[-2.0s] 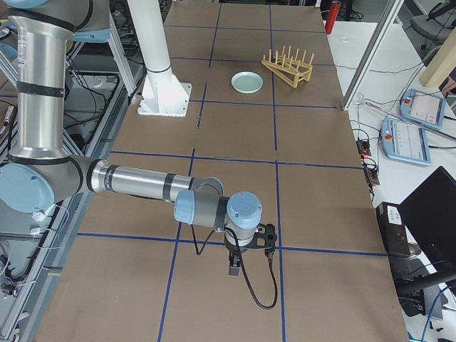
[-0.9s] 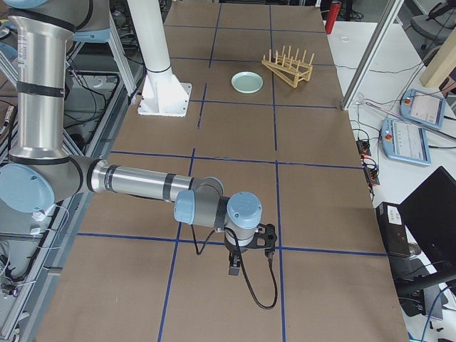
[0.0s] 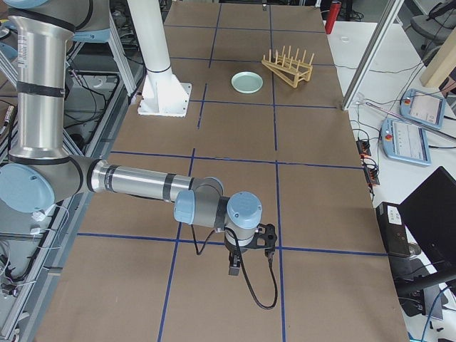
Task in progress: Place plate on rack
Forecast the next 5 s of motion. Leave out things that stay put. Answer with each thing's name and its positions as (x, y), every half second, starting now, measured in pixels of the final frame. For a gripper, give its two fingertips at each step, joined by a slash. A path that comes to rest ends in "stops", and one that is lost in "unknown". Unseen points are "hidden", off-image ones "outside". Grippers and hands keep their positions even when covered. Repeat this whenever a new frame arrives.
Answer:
pale green plate: (247, 83) (247, 83) (247, 83) (247, 83) (247, 83) (247, 83) (247, 83) (256, 71) (268, 55) (283, 42) (303, 33)
right gripper: (264, 10)/(264, 4) (261, 40)/(260, 35) (258, 70)/(256, 65) (256, 85)/(254, 79) (255, 93)/(253, 87) (253, 94)/(252, 89) (251, 94)/(251, 91) (261, 76)/(260, 74) (274, 52)/(274, 50) (290, 32)/(289, 30) (307, 19)/(308, 17)

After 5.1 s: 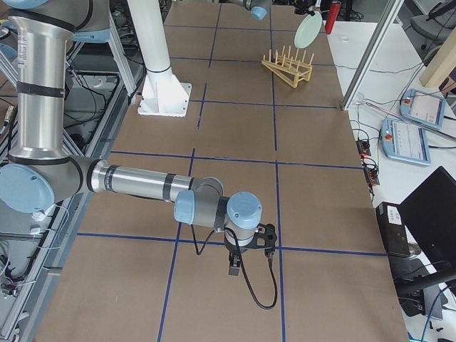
pale green plate: (309, 30) (308, 35) (307, 40) (305, 44) (303, 49) (302, 53) stops
right gripper: (312, 15)/(313, 14) (312, 20)/(313, 19) (311, 26)/(312, 24) (308, 31)/(310, 30) (306, 36)/(308, 35) (304, 40)/(307, 37) (304, 36)/(310, 26) outside outside outside outside

